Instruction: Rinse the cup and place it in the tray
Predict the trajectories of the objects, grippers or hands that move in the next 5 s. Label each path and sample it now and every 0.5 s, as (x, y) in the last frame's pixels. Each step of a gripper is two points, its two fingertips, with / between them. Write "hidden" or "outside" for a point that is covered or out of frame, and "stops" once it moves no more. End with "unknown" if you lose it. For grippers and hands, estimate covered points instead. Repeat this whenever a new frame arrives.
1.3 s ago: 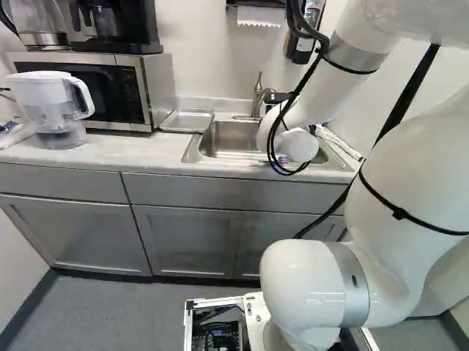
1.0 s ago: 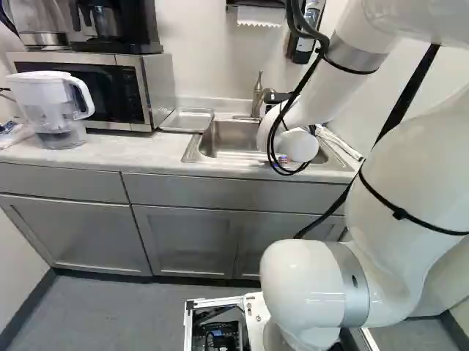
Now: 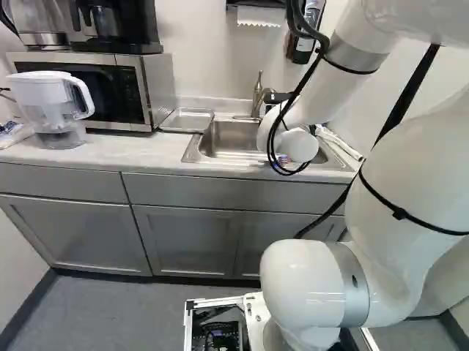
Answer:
dark blue cup: (273, 126) (271, 125) (266, 124) (256, 120) (246, 116) (237, 113) (229, 113) (225, 114) stops
robot gripper: (264, 125)/(284, 126) (262, 125)/(281, 125) (256, 123)/(276, 124) (246, 120)/(266, 120) (236, 116)/(256, 117) (227, 113)/(247, 114) (219, 113)/(239, 113) (215, 113)/(234, 116) (215, 111)/(234, 118) (216, 108)/(232, 120) (218, 106)/(230, 121)

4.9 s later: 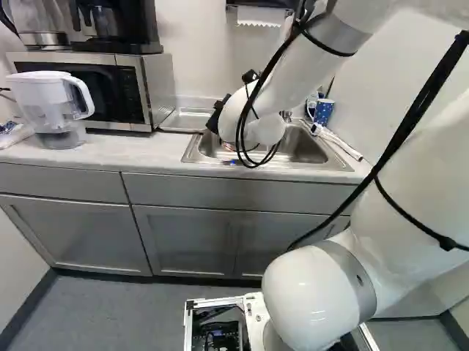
robot gripper: (218, 106)/(231, 121) (220, 104)/(229, 121) (223, 102)/(226, 121) (225, 102)/(224, 121) (227, 102)/(222, 121) (230, 103)/(220, 119) (231, 103)/(219, 119) (230, 103)/(219, 119) (230, 103)/(220, 119) (227, 102)/(222, 121) (225, 102)/(224, 121)

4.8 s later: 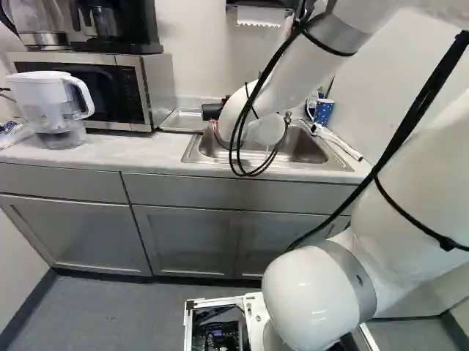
dark blue cup: (222, 112) (222, 113) (222, 114) (223, 114) (223, 115) (224, 115) (224, 114) (223, 111) (215, 105) (205, 101) (197, 102)
robot gripper: (226, 102)/(224, 121) (224, 102)/(226, 121) (221, 103)/(228, 121) (219, 105)/(230, 121) (217, 107)/(232, 120) (215, 111)/(233, 118) (215, 113)/(234, 115) (212, 111)/(232, 112) (205, 105)/(225, 105) (195, 100)/(215, 101) (187, 100)/(206, 101)

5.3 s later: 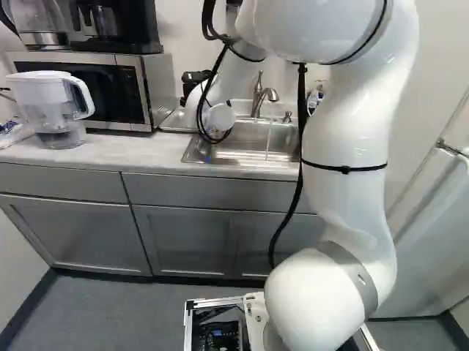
robot gripper: (183, 102)/(202, 103) (182, 106)/(201, 107) (182, 107)/(201, 108) (175, 108)/(208, 109) (174, 102)/(209, 102) (174, 97)/(209, 98) (174, 94)/(209, 94) (174, 90)/(209, 91) (175, 82)/(210, 83) (185, 73)/(221, 74) (197, 67)/(232, 67)

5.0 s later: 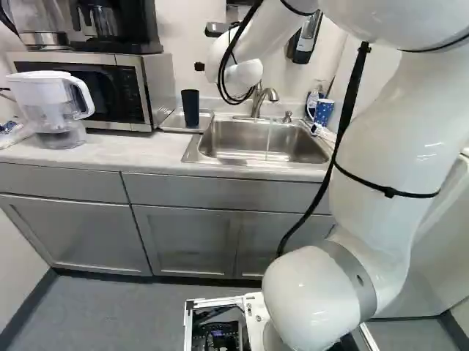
robot gripper: (197, 67)/(232, 67) (208, 65)/(243, 66) (219, 64)/(254, 65) (227, 64)/(262, 65) (230, 64)/(264, 66) (230, 65)/(265, 67) (230, 67)/(265, 69) (230, 69)/(265, 70) (232, 70)/(267, 72) (237, 73)/(272, 74) (242, 75)/(276, 76)

